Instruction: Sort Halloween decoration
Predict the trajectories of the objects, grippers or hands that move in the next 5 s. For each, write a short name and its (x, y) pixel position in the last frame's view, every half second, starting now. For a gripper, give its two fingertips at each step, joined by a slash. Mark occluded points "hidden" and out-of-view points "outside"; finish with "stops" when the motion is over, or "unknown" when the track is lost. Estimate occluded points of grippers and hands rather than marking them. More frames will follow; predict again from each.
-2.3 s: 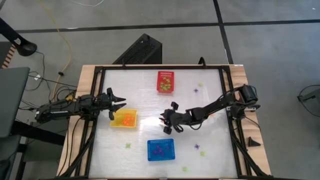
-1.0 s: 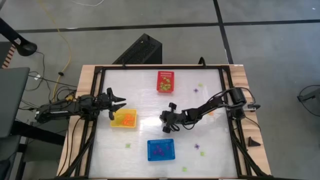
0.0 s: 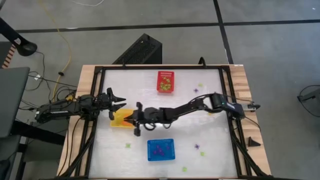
robot's right gripper: (125, 118)/(125, 117) (122, 118)/(122, 116) (130, 121)/(131, 114) (178, 121)/(178, 114) (199, 150)/(200, 143) (198, 152)/(200, 146) (198, 151)/(201, 145) (196, 147)/(198, 144) (190, 144)/(190, 144) (188, 142)/(189, 139) (187, 143)/(189, 136)

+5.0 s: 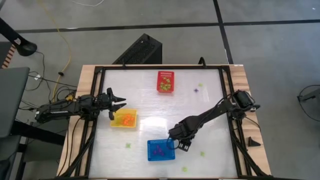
robot's right gripper: (187, 143)/(189, 136) (188, 143)/(191, 136) (188, 141)/(190, 138) (187, 138)/(187, 138) (177, 139)/(177, 139) (180, 144)/(180, 143) (188, 112)/(188, 110) (192, 89)/(197, 87) (194, 88)/(200, 86) (193, 92)/(199, 90) (191, 93)/(191, 93)

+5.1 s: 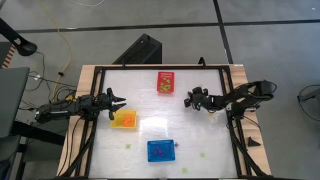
purple toy spider: hidden (177, 115) (163, 147) (159, 154) (161, 153) (162, 152) hidden hidden (162, 152) stops
robot's right gripper: (189, 93)/(189, 93) (177, 115)/(177, 115) (164, 148)/(163, 148) (160, 156)/(160, 155) (162, 151)/(161, 146) (168, 156)/(168, 150) (151, 161)/(151, 155) (129, 151)/(129, 146) (126, 149)/(126, 144) (129, 147)/(130, 142) (130, 145)/(130, 144)

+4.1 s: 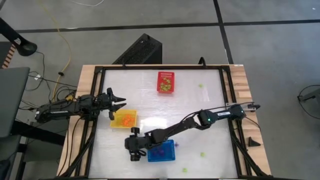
robot's right gripper: (126, 148)/(126, 143) (130, 147)/(130, 142) (130, 144)/(130, 144) (130, 138)/(130, 138) (134, 147)/(134, 145) (126, 143)/(127, 135) (128, 144)/(129, 137) (129, 142)/(129, 142) (126, 141)/(126, 141) (137, 119)/(137, 119) (158, 83)/(158, 83)

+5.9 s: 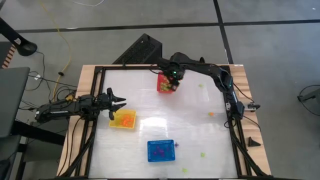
robot's right gripper: (177, 84)/(180, 79) (192, 103)/(196, 98) (202, 107)/(207, 106) (205, 111)/(211, 110) (204, 98)/(211, 97) (200, 86)/(206, 85) (197, 86)/(203, 86) (199, 85)/(203, 85) (199, 85)/(199, 85) (195, 89)/(196, 89) (196, 84)/(201, 83)

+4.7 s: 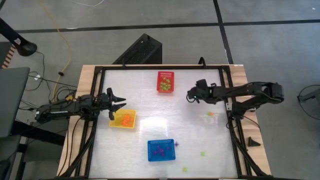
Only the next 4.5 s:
green toy spider: hidden hidden hidden hidden hidden (170, 114) (168, 92) (166, 86) stops
robot's right gripper: (197, 87)/(199, 86) (196, 86)/(202, 85) (195, 88)/(198, 88) (195, 89)/(195, 89) (186, 114)/(186, 114) (175, 124)/(175, 124) (170, 90)/(172, 89) (166, 98)/(168, 96) (174, 99)/(178, 96) (172, 99)/(177, 96)

